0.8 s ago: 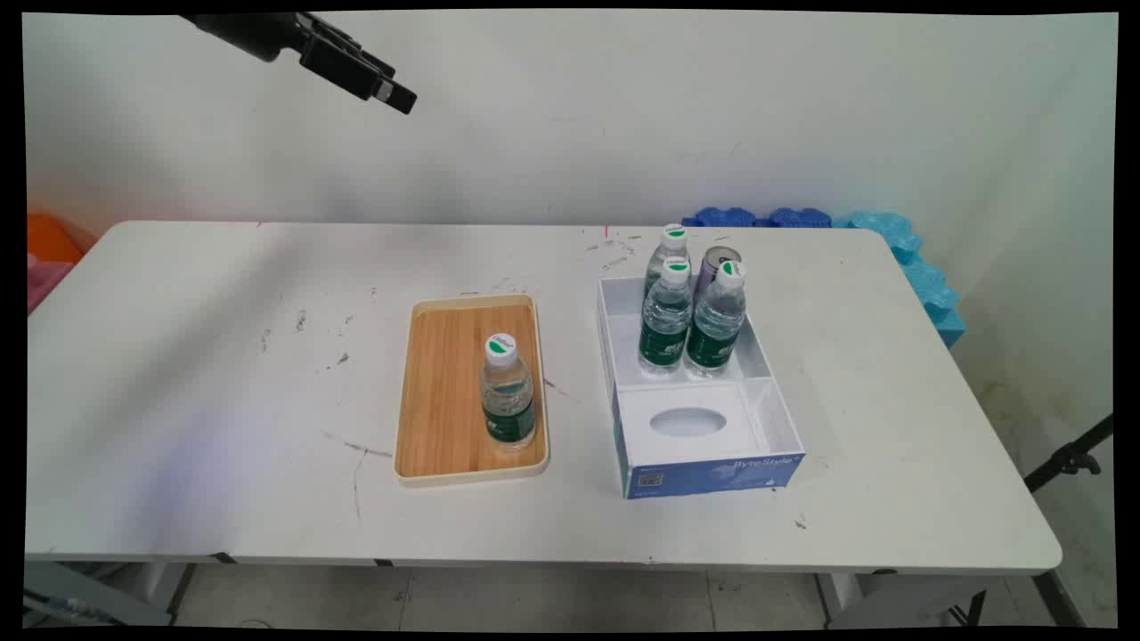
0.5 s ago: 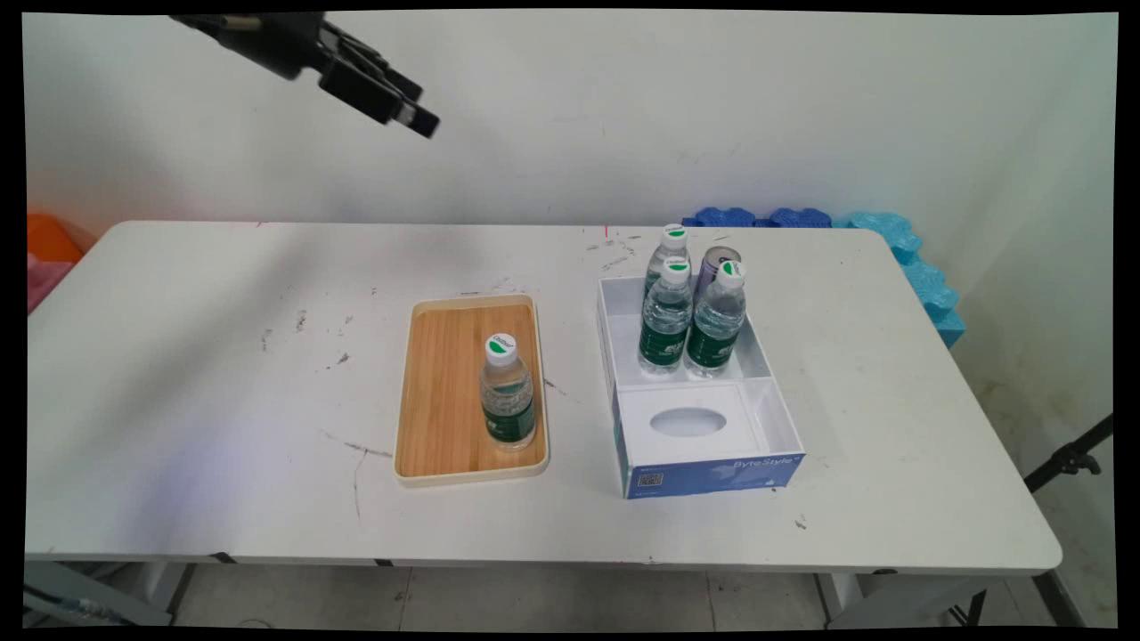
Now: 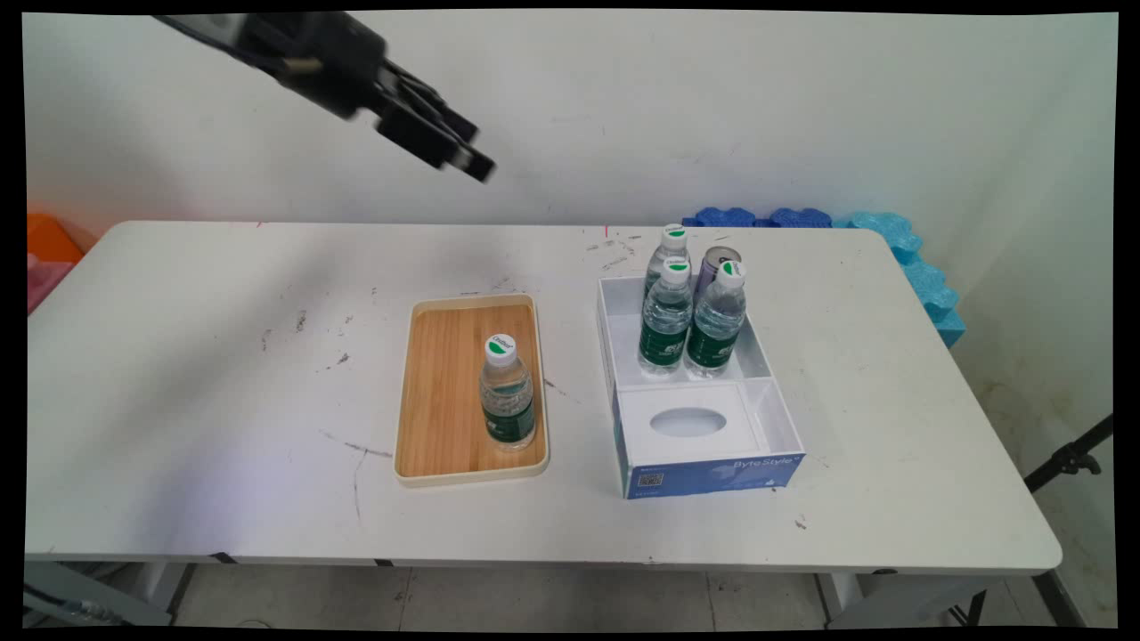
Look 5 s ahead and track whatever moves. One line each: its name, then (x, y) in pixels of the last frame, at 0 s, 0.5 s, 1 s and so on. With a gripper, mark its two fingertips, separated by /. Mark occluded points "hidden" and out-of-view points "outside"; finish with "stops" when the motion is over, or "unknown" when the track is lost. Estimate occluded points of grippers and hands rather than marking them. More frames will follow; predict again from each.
water bottle with green label: (666, 320) (666, 320) (666, 320) (666, 320) (666, 320) (665, 318) (667, 313) (661, 288) (618, 231) (549, 197) (499, 225)
black robot gripper: (490, 173)/(474, 134) (572, 241)/(549, 197) (623, 289)/(598, 244) (656, 318)/(630, 272) (672, 329)/(650, 283) (678, 331)/(669, 295) (683, 325)/(676, 295) (672, 295)/(666, 269) (629, 238)/(623, 211) (561, 206)/(559, 177) (508, 235)/(514, 203)

